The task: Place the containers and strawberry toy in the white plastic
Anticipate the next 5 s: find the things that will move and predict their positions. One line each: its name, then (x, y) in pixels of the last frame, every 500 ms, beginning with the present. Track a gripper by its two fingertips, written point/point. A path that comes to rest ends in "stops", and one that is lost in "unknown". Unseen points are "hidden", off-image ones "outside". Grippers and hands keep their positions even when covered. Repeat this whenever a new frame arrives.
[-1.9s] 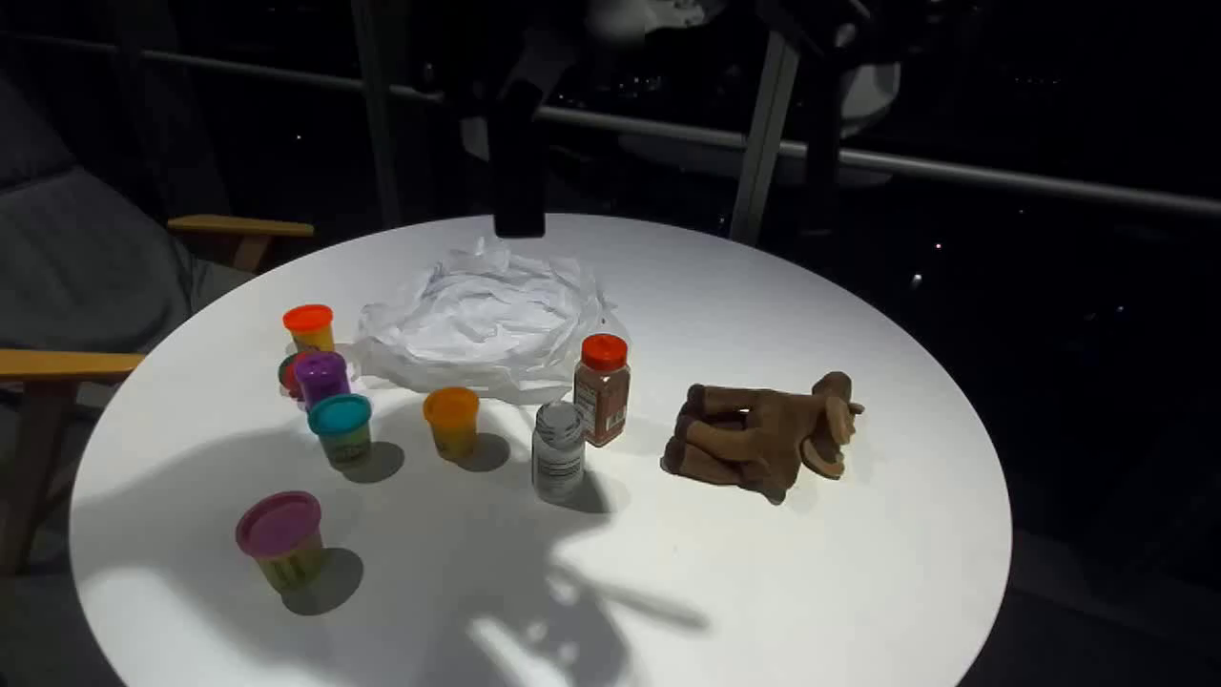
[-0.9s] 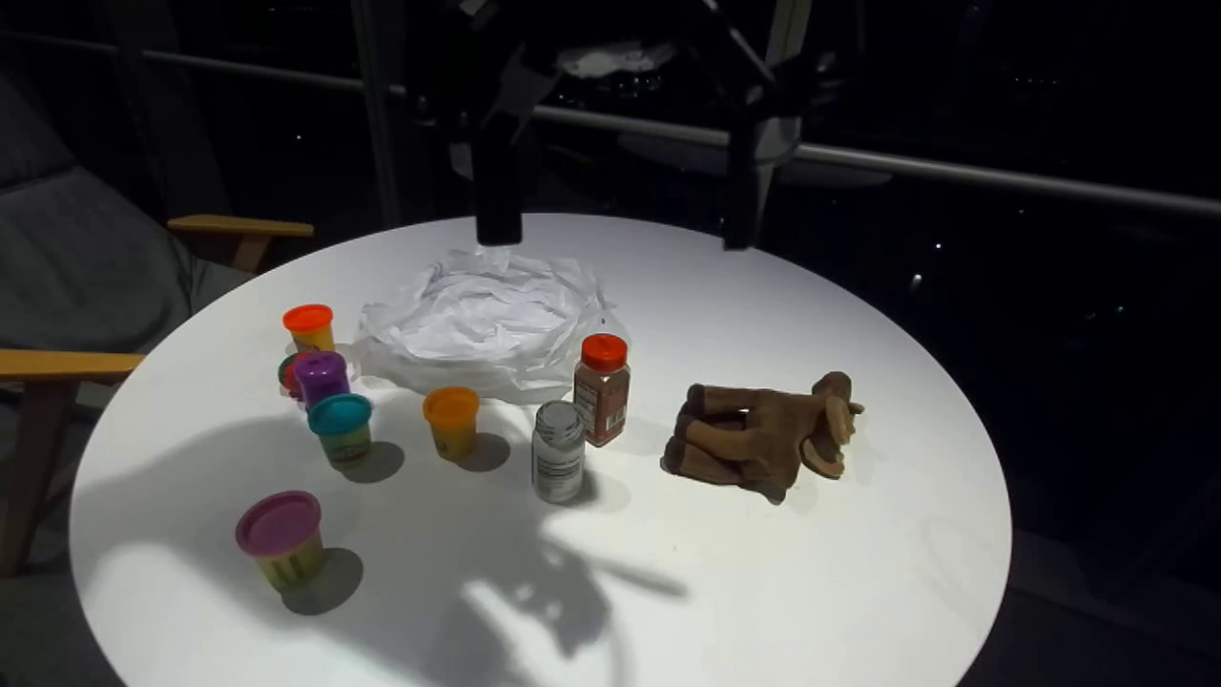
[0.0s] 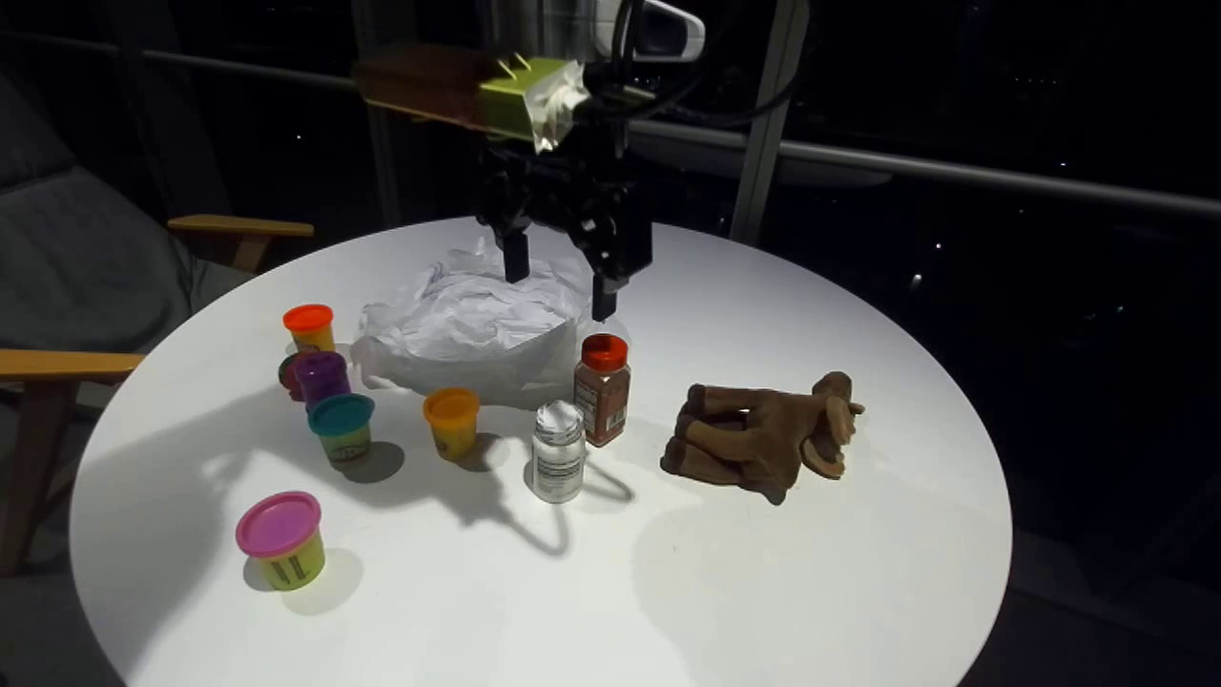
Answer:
spice jar with red lid: (601, 391) (601, 391) (604, 396) (603, 395) (564, 300) (492, 287) (458, 297) (474, 304) (505, 313) (543, 327) (568, 347)
white plastic bag: (486, 326) (486, 326) (486, 326) (486, 326) (486, 326) (486, 326) (478, 308) (480, 307) (487, 315) (506, 329) (525, 348)
gripper: (604, 315)/(522, 282) (640, 349)/(566, 317) (644, 371)/(590, 346) (624, 377)/(587, 359) (596, 256)/(560, 245) (500, 243)/(467, 236) (473, 277)/(443, 270) (448, 260)/(419, 256) (478, 268)/(448, 270) (561, 298)/(530, 297) (584, 324)/(549, 322)

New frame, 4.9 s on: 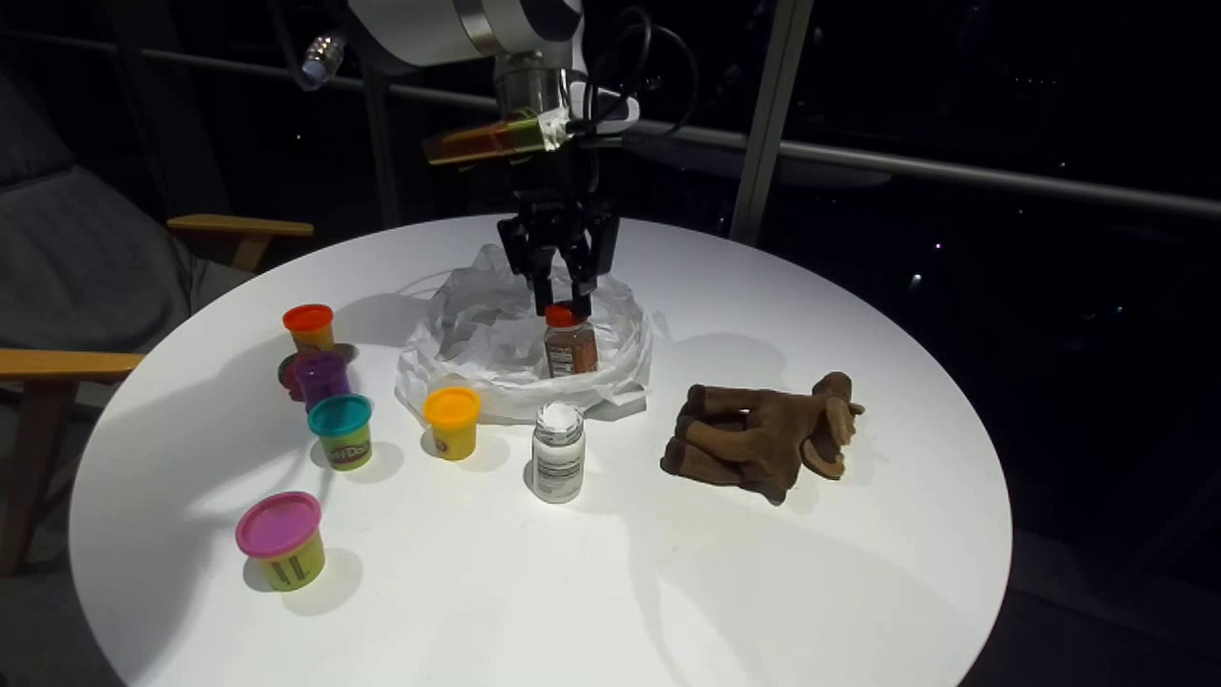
spice jar with red lid: (568, 345) (565, 351) (529, 341) (491, 330) (472, 324) stops
white pill bottle: (557, 452) (557, 452) (557, 452) (557, 452) (557, 452) (557, 452) (557, 452) (557, 452) (557, 452) (563, 453) (581, 396)
gripper: (584, 317)/(551, 315) (580, 319)/(544, 317) (542, 240)/(508, 236) (491, 285)/(460, 276) (493, 294)/(448, 280) (523, 198)/(458, 188) (590, 254)/(510, 247) (607, 404)/(515, 374) (597, 464)/(511, 426) (598, 461)/(536, 433) (604, 442)/(560, 424)

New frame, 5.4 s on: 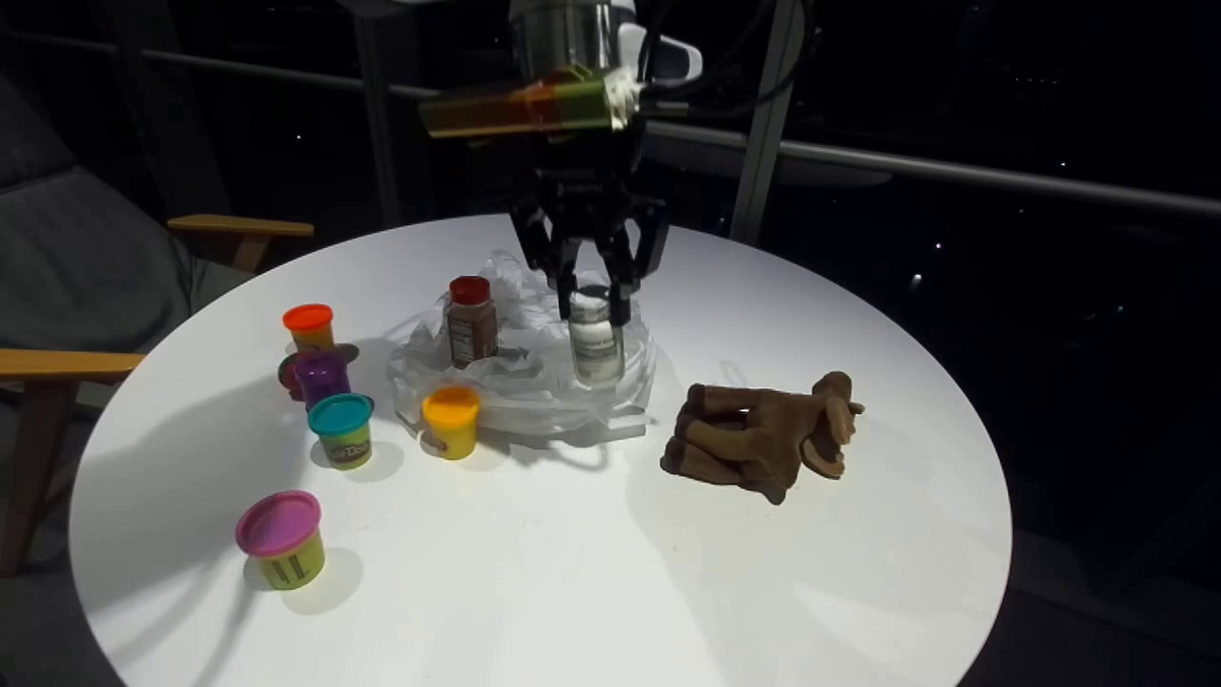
white pill bottle: (595, 338) (562, 285) (525, 355) (504, 355) (513, 363) stops
gripper: (622, 324)/(576, 319) (589, 271)/(547, 271) (549, 349)/(509, 340) (529, 352)/(492, 339) (547, 352)/(487, 332) (533, 264)/(460, 241) (468, 270)/(390, 237) (370, 464)/(292, 407) (323, 539)/(237, 481) (320, 549)/(228, 503) (327, 531)/(268, 501)

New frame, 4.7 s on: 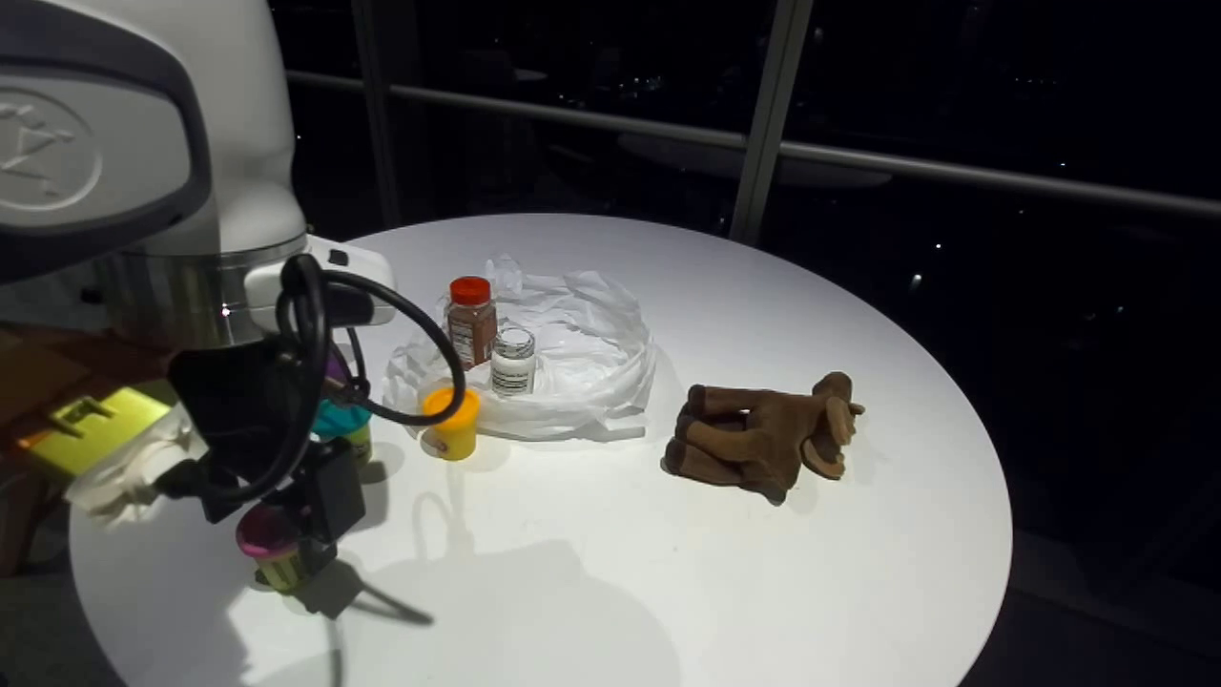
dough tub with pink lid: (280, 546) (307, 515) (379, 403) (459, 299) (548, 264) (582, 311) (607, 346) stops
gripper: (319, 560)/(228, 514) (342, 502)/(295, 477) (409, 438)/(365, 414) (491, 263)/(451, 245) (582, 256)/(548, 240) (625, 319)/(594, 303) (641, 327)/(600, 304) (615, 227)/(562, 202) (587, 250)/(506, 241) (532, 381)/(422, 357) (506, 468)/(410, 438)

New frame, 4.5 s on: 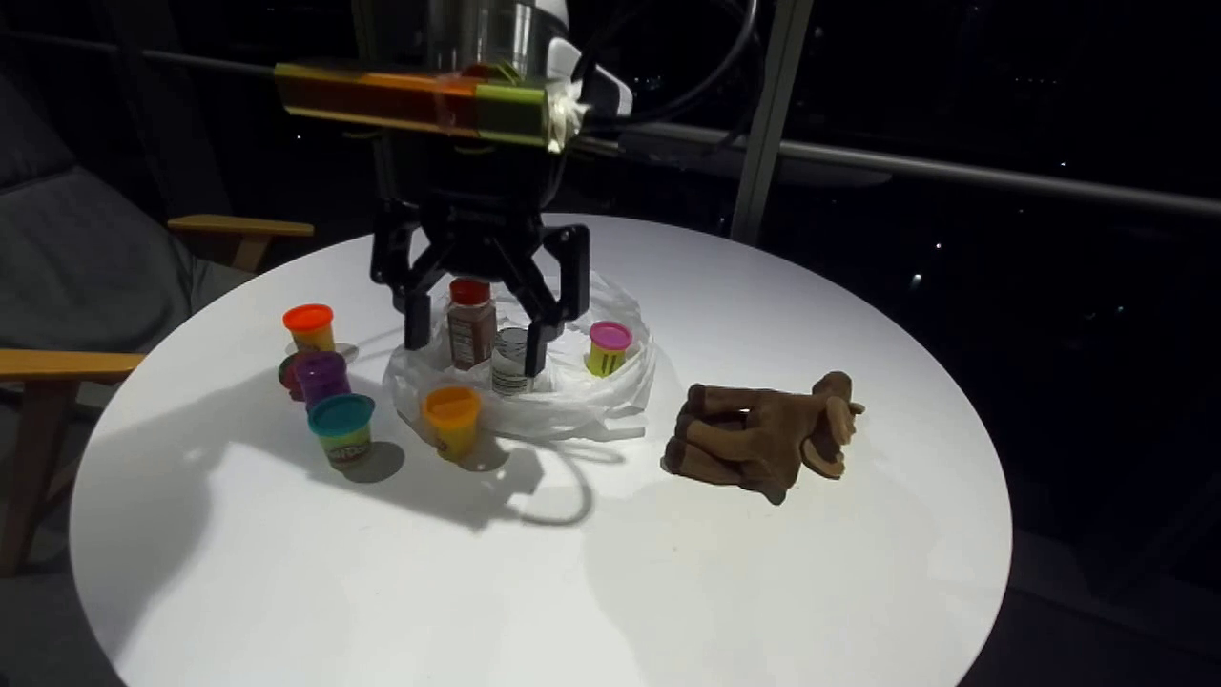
dough tub with yellow-orange lid: (452, 422) (452, 422) (452, 422) (453, 422) (464, 423) (469, 406) (491, 349) (530, 286) (580, 311) (585, 375) (579, 375)
gripper: (536, 371)/(427, 349) (507, 466)/(408, 436) (501, 475)/(413, 449) (505, 452)/(420, 428) (491, 443)/(434, 428) (483, 433)/(442, 423) (513, 368)/(471, 360) (545, 294)/(506, 287) (604, 318)/(568, 307) (599, 399)/(567, 382) (592, 399)/(561, 382)

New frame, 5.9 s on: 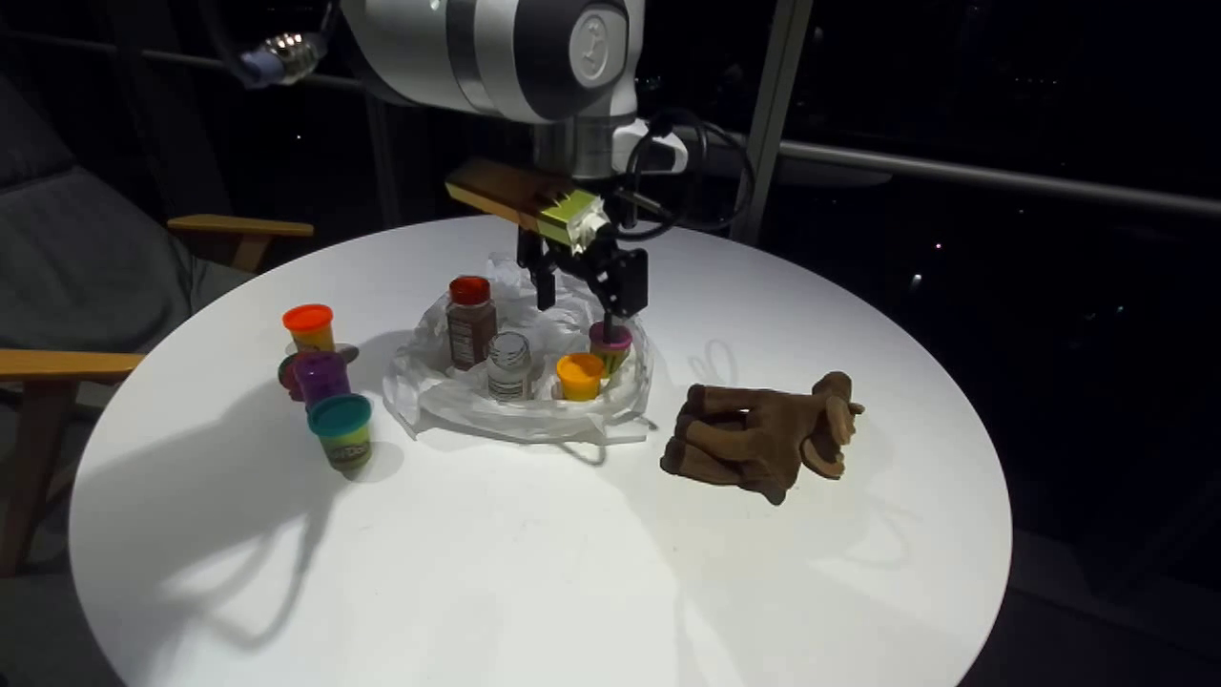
dough tub with teal lid: (342, 431) (342, 431) (342, 431) (342, 431) (342, 431) (342, 431) (347, 433) (386, 367) (454, 280) (519, 236) (544, 277)
gripper: (610, 340)/(549, 310) (541, 251)/(482, 224) (433, 333)/(380, 299) (365, 396)/(310, 355) (365, 437)/(306, 394) (367, 451)/(305, 408) (368, 445)/(327, 418) (400, 404)/(366, 382) (469, 246)/(437, 231) (538, 235)/(508, 222) (561, 285)/(534, 271)

